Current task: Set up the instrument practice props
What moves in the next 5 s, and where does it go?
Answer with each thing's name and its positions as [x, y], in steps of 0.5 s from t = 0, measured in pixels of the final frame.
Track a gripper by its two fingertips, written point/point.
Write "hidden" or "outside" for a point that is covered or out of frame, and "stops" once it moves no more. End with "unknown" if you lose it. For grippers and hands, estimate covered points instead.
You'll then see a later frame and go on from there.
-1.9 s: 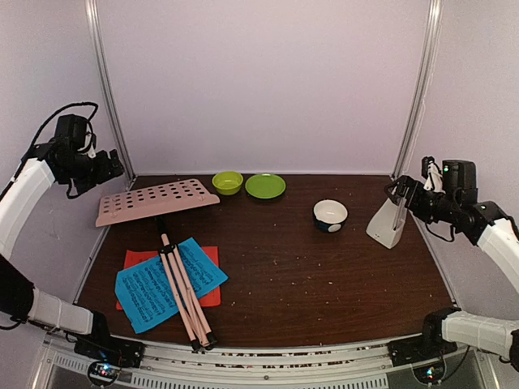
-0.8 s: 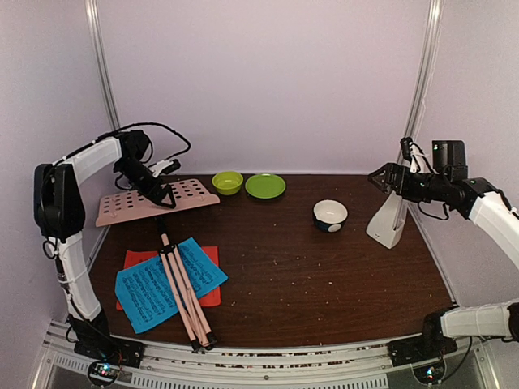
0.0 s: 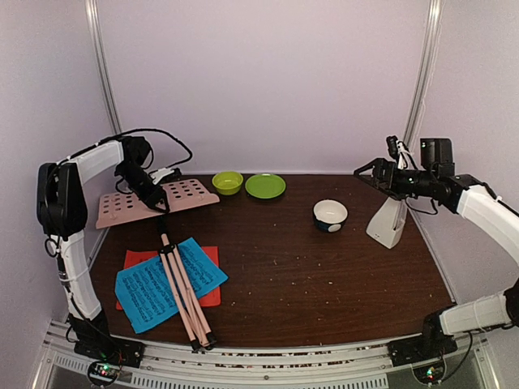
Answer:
pink music stand: [165, 240] [165, 241] [166, 241] [173, 210] [192, 175] [231, 162] [257, 160] [261, 160] [261, 167] [283, 166] [312, 124]
robot's left gripper: [164, 209]/[169, 213] [160, 215]/[162, 218] [160, 215]/[160, 216] [160, 180]/[161, 180] [176, 157]/[177, 157] [215, 151]/[215, 152] [234, 155]/[234, 156] [236, 152]/[236, 153] [230, 130]/[231, 146] [173, 80]/[194, 115] [171, 128]/[202, 156]
robot's right gripper: [355, 174]/[372, 184] [350, 170]/[366, 180] [348, 171]/[364, 180] [348, 171]/[363, 182] [333, 170]/[345, 182] [284, 172]/[290, 186] [252, 149]/[246, 163] [245, 158]/[242, 163] [245, 158]/[243, 163] [275, 142]/[276, 147] [312, 89]/[313, 94]

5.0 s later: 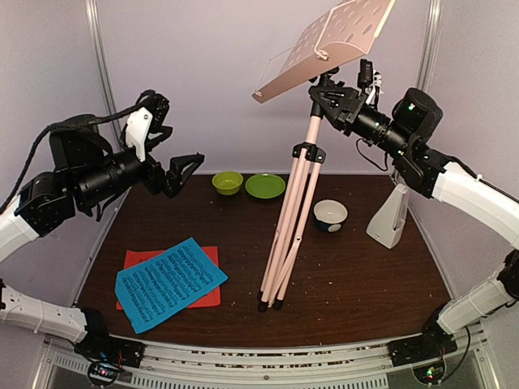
pink music stand: [312, 123] [314, 117] [314, 113] [318, 112] [324, 112] [325, 123] [323, 130] [312, 135] [302, 138] [301, 139] [296, 138]
robot's left gripper: [172, 131]/[203, 158] [227, 171]/[250, 197] [273, 183]/[287, 198] [290, 186]/[298, 193] [300, 188]/[303, 191] [295, 192]/[298, 197] [288, 194]/[290, 199] [278, 188]/[286, 205] [246, 195]/[259, 216] [221, 203]/[236, 224] [216, 209]/[231, 230]
robot's right gripper: [312, 88]/[313, 93] [315, 76]/[314, 80] [311, 73]/[310, 76] [310, 72]/[309, 75] [320, 75]/[320, 77] [328, 74]/[327, 77] [326, 81]/[327, 82] [311, 98]/[313, 97] [298, 110]/[301, 109] [295, 112]/[298, 110] [289, 115]/[291, 111]

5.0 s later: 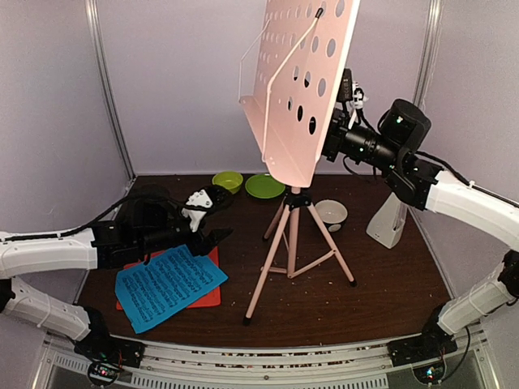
pink music stand: [297, 138] [284, 138] [296, 138] stops
robot's left gripper: [216, 209]/[231, 230] [212, 213]/[226, 234] [213, 219]/[226, 241] [220, 224]/[231, 246] [227, 230]/[237, 252] [224, 255]/[234, 277] [233, 272]/[243, 295] [240, 279]/[249, 301] [244, 281]/[251, 295] [243, 274]/[250, 289] [250, 278]/[255, 289]
robot's right gripper: [289, 114]/[292, 111] [278, 119]/[281, 115] [289, 126]/[296, 116] [307, 142]/[321, 125] [343, 177]/[360, 157] [342, 237]/[363, 222] [334, 257]/[355, 242] [329, 266]/[350, 251] [323, 266]/[340, 252] [317, 262]/[326, 253] [318, 260]/[324, 254]

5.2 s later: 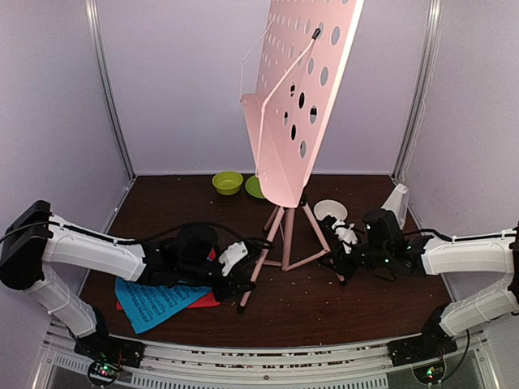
pink music stand: [294, 137] [297, 135] [289, 132] [260, 132] [262, 132] [282, 132] [287, 130] stops
robot's left gripper: [251, 281]/[254, 287] [247, 280]/[249, 283] [240, 280]/[242, 284] [236, 279]/[238, 282] [238, 279]/[241, 282] [242, 283]/[245, 288] [234, 278]/[241, 300] [226, 218]/[233, 233] [254, 203]/[257, 220] [263, 204]/[264, 217] [265, 210]/[265, 217]
robot's right gripper: [319, 260]/[323, 255] [320, 263]/[324, 258] [320, 266]/[323, 261] [309, 247]/[312, 243] [310, 247]/[319, 236] [318, 247]/[335, 233] [328, 248]/[345, 237] [336, 258]/[349, 257] [333, 261]/[342, 263] [323, 264]/[331, 267] [319, 263]/[327, 266]

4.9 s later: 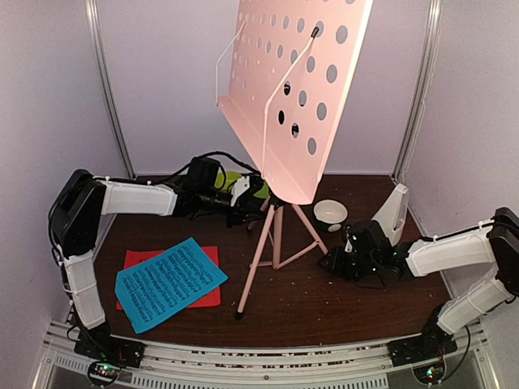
pink music stand: [287, 130] [284, 126] [272, 119] [270, 118] [269, 118] [268, 118] [268, 118] [269, 117] [284, 114] [296, 113] [306, 112]
robot's left gripper: [266, 210]/[266, 217] [254, 212]/[255, 218] [240, 212]/[242, 217] [237, 211]/[239, 216] [236, 212]/[239, 216] [236, 211]/[239, 216] [235, 211]/[238, 216] [234, 211]/[239, 217] [235, 223]/[240, 230] [243, 237]/[247, 246] [248, 221]/[253, 236]
robot's right gripper: [319, 263]/[327, 266] [312, 250]/[320, 254] [292, 232]/[301, 235] [289, 229]/[302, 232] [278, 233]/[297, 234] [270, 249]/[294, 248] [243, 264]/[266, 260] [259, 262]/[272, 260] [281, 261]/[292, 259] [296, 260]/[308, 257] [312, 263]/[323, 259]

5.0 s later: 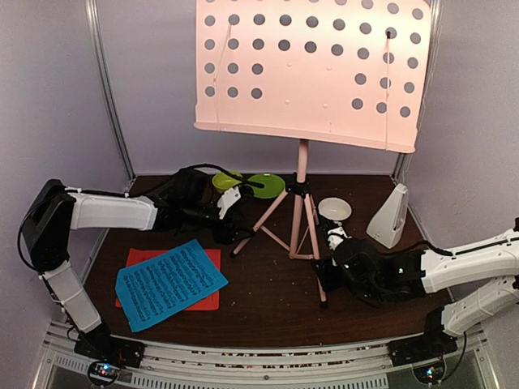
pink music stand: [307, 112] [309, 110] [307, 109] [293, 105] [285, 104] stops
robot's left gripper: [249, 220]/[254, 235] [257, 227]/[259, 234] [259, 230]/[260, 234] [245, 235]/[247, 239] [245, 237]/[247, 241] [244, 236]/[253, 249] [184, 224]/[208, 227] [124, 258]/[147, 246] [119, 260]/[137, 249] [126, 262]/[139, 255] [128, 267]/[139, 260]
robot's right gripper: [313, 264]/[324, 260] [317, 265]/[327, 261] [319, 264]/[326, 261] [312, 261]/[316, 259] [311, 255]/[315, 252] [315, 254]/[331, 246] [319, 249]/[349, 237] [320, 250]/[350, 239] [321, 251]/[350, 242] [322, 249]/[352, 242] [328, 246]/[358, 241]

